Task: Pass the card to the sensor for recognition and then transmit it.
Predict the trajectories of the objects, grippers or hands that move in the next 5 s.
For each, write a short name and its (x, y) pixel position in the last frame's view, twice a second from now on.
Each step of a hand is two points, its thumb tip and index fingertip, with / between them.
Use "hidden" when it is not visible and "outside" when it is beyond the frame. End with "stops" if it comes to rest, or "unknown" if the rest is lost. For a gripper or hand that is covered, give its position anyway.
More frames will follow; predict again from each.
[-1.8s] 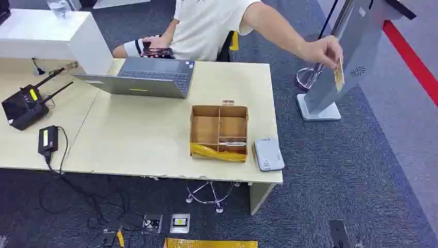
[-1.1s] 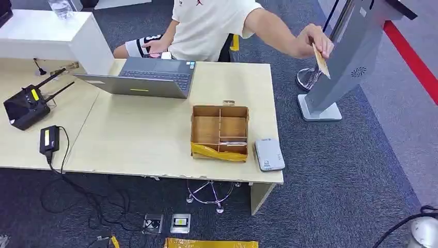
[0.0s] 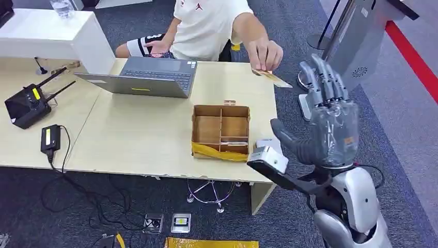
yellow card: (272, 78) (241, 123) (240, 129) (246, 128) (265, 129) (275, 137) (280, 148) (283, 156) (284, 146) (286, 125) (288, 104)
human hand on the left: (146, 45)/(151, 54) (145, 46)/(150, 55) (144, 47)/(149, 56) (143, 48)/(149, 56) (145, 48)/(150, 56) (146, 49)/(151, 55) (150, 50)/(151, 54) (154, 51)/(150, 53) (154, 51)/(149, 53) (152, 50)/(149, 54) (151, 48)/(149, 55)
human hand on the right: (258, 72)/(264, 70) (232, 110)/(230, 113) (231, 122)/(229, 126) (203, 67)/(197, 60) (192, 52)/(189, 55) (189, 52)/(185, 57) (188, 53)/(184, 58) (187, 53)/(184, 58) (186, 50)/(183, 55) (186, 47)/(182, 50) (185, 43)/(181, 46)
robot hand: (274, 122)/(303, 64) (243, 142)/(246, 91) (242, 136)/(237, 110) (243, 132)/(238, 121) (261, 134)/(260, 127) (270, 142)/(270, 136) (274, 151)/(273, 146) (277, 158)/(275, 153) (280, 149)/(278, 144) (284, 129)/(281, 124) (287, 109)/(284, 104)

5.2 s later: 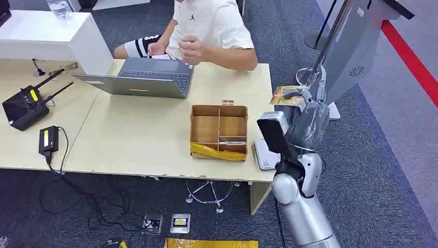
yellow card: (289, 95) hidden hidden (227, 57) (212, 64) (205, 67) (204, 75) (213, 86) (220, 91) stops
human hand on the right: (185, 41)/(181, 44) (214, 69)/(210, 73) (243, 97)/(240, 102) (232, 64)/(224, 72) (210, 64)/(207, 77) (202, 65)/(201, 77) (202, 72)/(206, 85) (208, 81)/(214, 91) (204, 80)/(209, 87) (215, 93)/(213, 98) (212, 91)/(208, 95)
robot hand: (288, 101)/(285, 96) (270, 105)/(268, 98) (253, 109)/(252, 100) (244, 110)/(251, 77) (219, 144)/(223, 103) (208, 169)/(208, 128) (212, 168)/(211, 130) (217, 165)/(217, 128) (223, 162)/(224, 127) (230, 156)/(229, 129) (233, 152)/(232, 142)

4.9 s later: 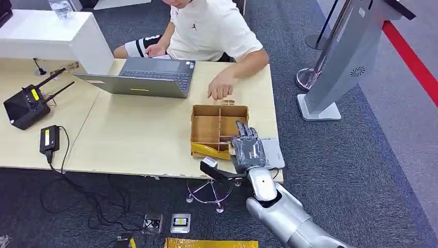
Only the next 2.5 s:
yellow card: (237, 147) (238, 147) hidden (233, 113) (233, 99) (242, 92)
human hand on the right: (212, 91)/(209, 97) (213, 89)/(205, 90) (212, 87)/(205, 89) (210, 78)/(206, 90) (215, 71)/(208, 85) (232, 82)/(226, 90)
robot hand: (233, 152)/(232, 142) (234, 152)/(233, 142) (235, 144)/(234, 133) (232, 125)/(232, 113) (233, 104)/(233, 92) (245, 97)/(244, 86)

